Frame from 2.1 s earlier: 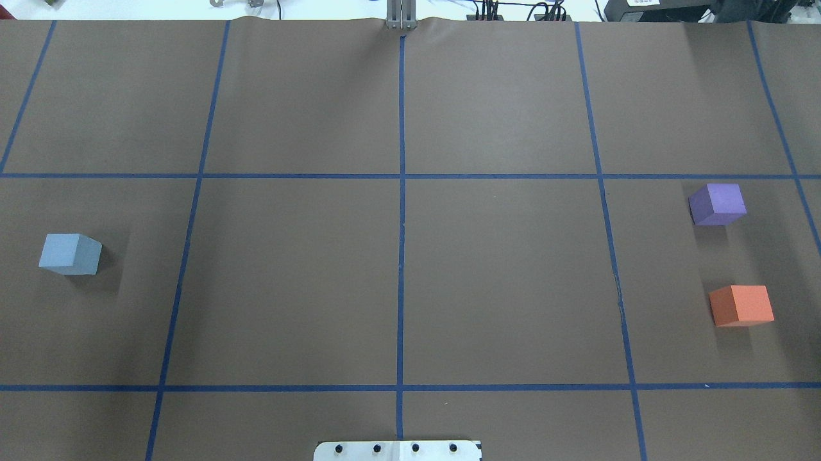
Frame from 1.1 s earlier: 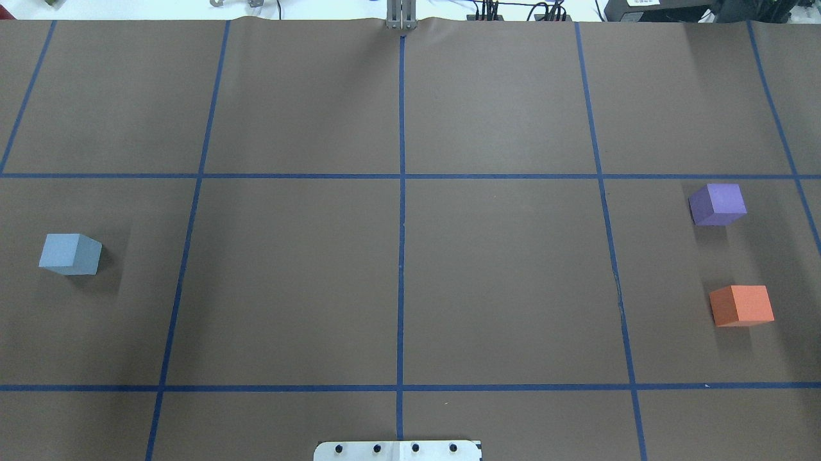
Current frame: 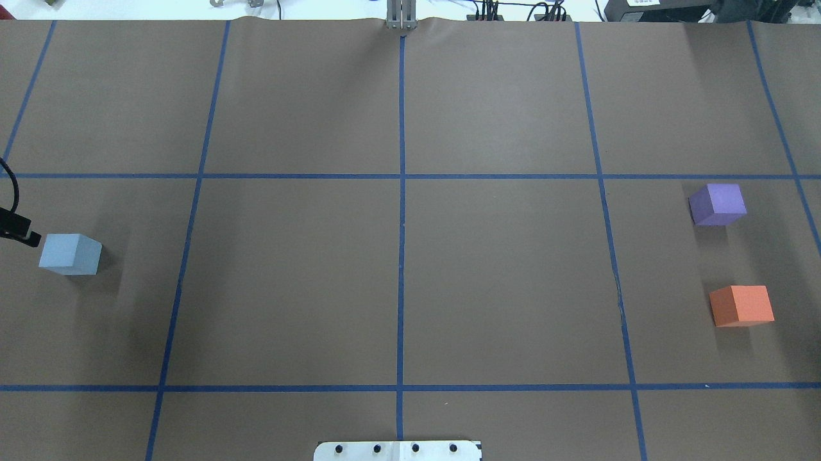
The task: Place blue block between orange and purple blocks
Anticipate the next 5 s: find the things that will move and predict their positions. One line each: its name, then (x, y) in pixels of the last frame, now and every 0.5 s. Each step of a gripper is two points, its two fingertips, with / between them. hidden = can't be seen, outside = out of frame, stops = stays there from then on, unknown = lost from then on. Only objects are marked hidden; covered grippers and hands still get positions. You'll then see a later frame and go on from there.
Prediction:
light blue block: (71, 254) (71, 254) (71, 254) (72, 254) (118, 251) (240, 247) (381, 245) (479, 251) (491, 257) (504, 264) hidden
robot's left gripper: outside/(36, 243) (21, 249)/(69, 249) (42, 252)/(89, 252) (58, 251)/(101, 254) (95, 240)/(125, 241) (228, 247)/(259, 245) (368, 240)/(398, 238) (458, 251)/(487, 248) (488, 262)/(517, 259) (485, 264)/(526, 261) (497, 251)/(549, 246)

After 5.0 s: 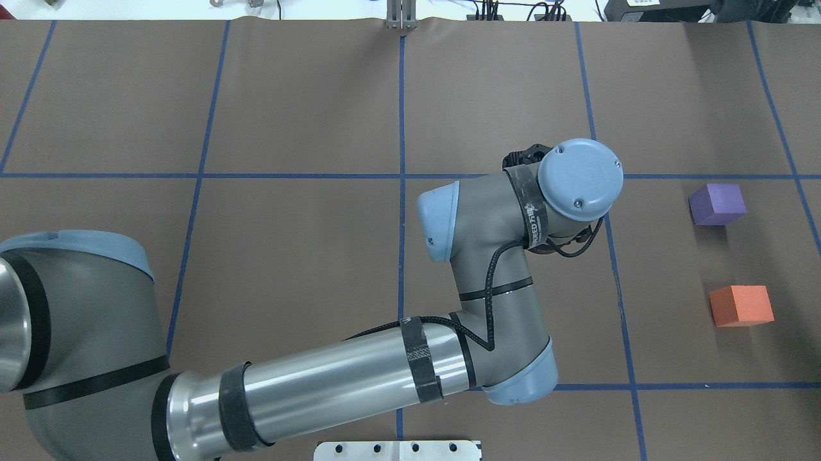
light blue block: hidden (507, 265) (507, 265) (507, 265) (507, 265) (507, 265) (507, 265) (519, 261) (585, 245) (720, 234) (759, 246)
robot's left gripper: (498, 248)/(551, 243) (422, 209)/(481, 200) (309, 197)/(367, 191) (288, 196)/(345, 189) (287, 196)/(344, 190) (287, 196)/(344, 190) (288, 196)/(345, 190) (288, 197)/(346, 191) (289, 197)/(346, 191) stops
robot's right gripper: outside (761, 184)/(806, 181) (602, 213)/(654, 206) (512, 238)/(562, 232) (487, 246)/(534, 245) (484, 257)/(531, 256) (485, 265)/(529, 263) (487, 266)/(517, 265) (561, 241)/(591, 243) (709, 233)/(739, 236) (737, 243)/(767, 247)

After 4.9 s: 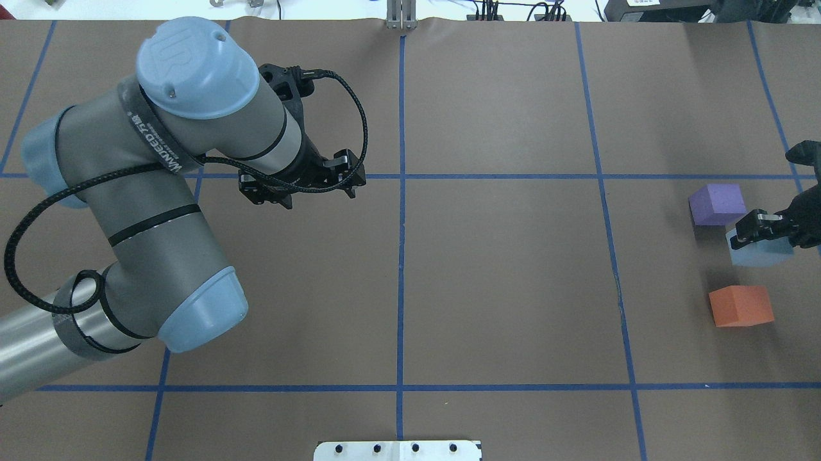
light blue block: (759, 246) (753, 250) (740, 253) (731, 252) (726, 249) stops
robot's left gripper: (293, 202)/(350, 193) (294, 202)/(351, 193) (294, 202)/(352, 193) (295, 202)/(352, 193) (295, 202)/(352, 192) (295, 202)/(352, 192) (296, 202)/(353, 192) (296, 202)/(353, 193) (296, 202)/(354, 193) (290, 198)/(347, 189) (178, 185)/(237, 187)
robot's right gripper: (736, 243)/(765, 247) (733, 248)/(762, 250) (721, 254)/(749, 255) (710, 252)/(738, 252) (705, 249)/(732, 248) (706, 248)/(734, 248) (706, 248)/(734, 248) (703, 247)/(742, 246) (704, 242)/(750, 241) (757, 223)/(804, 226) outside

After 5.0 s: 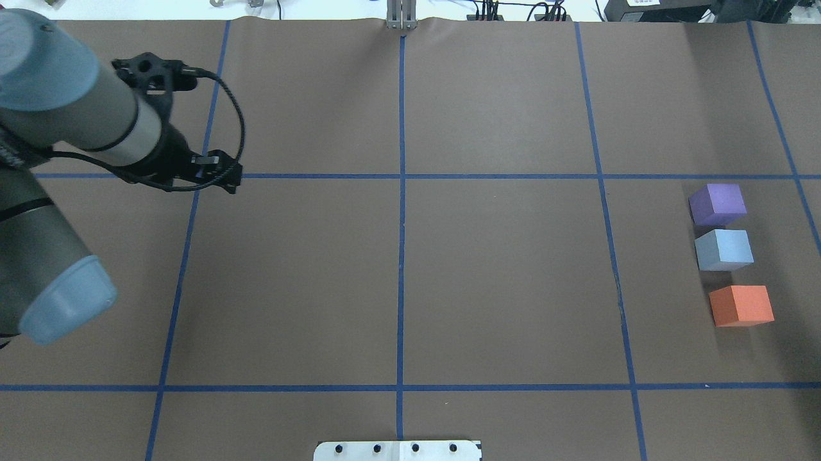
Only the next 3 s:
robot's left gripper: (165, 184)/(224, 187) outside/(28, 169) outside outside outside outside outside

